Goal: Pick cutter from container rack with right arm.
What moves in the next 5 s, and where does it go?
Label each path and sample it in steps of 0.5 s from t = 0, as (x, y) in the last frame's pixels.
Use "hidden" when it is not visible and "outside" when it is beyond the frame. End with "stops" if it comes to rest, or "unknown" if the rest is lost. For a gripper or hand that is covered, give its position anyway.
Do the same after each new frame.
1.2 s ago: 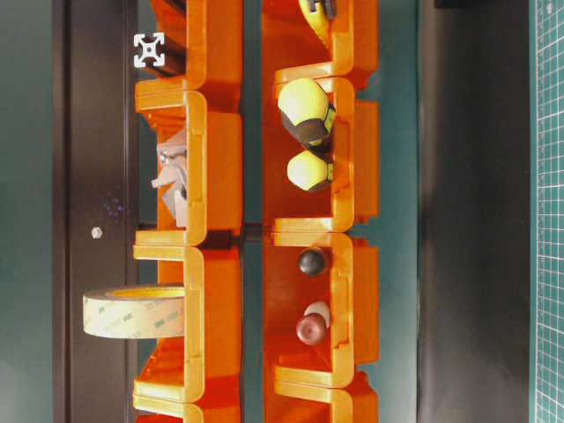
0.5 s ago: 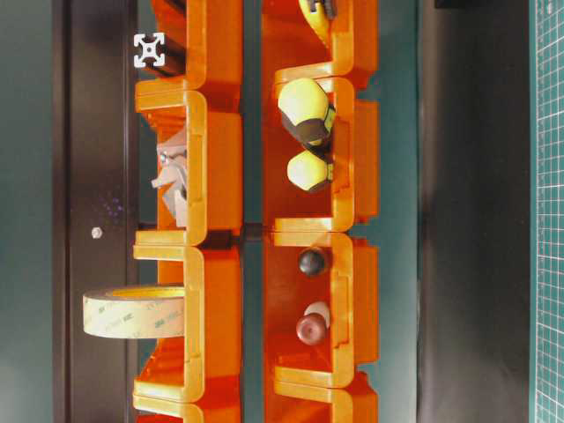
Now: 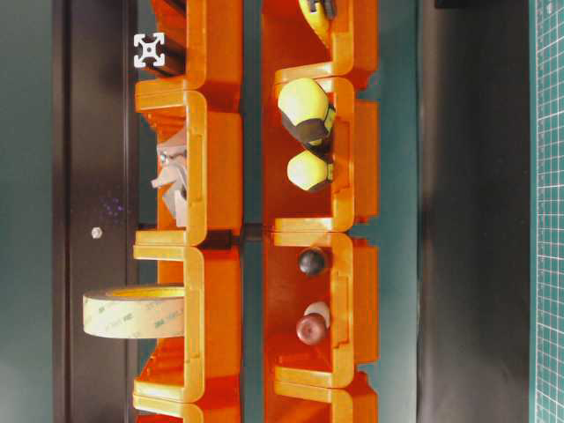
yellow utility cutter: (317, 16) (317, 16) (317, 16) (317, 16) (317, 16) (317, 16) (316, 17) (315, 18) (270, 14) (224, 10) (178, 6)

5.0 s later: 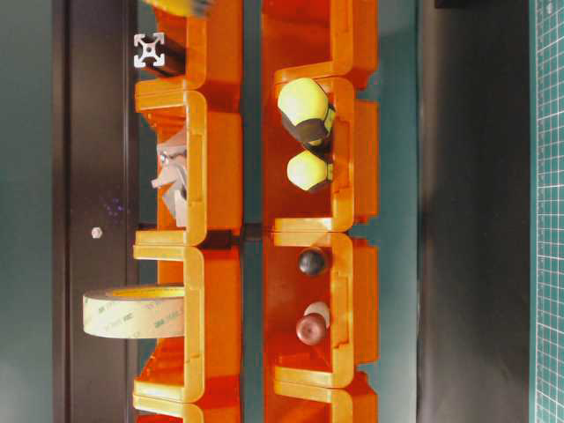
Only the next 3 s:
yellow utility cutter: (178, 6) (272, 66) (366, 126) (516, 150) hidden hidden hidden

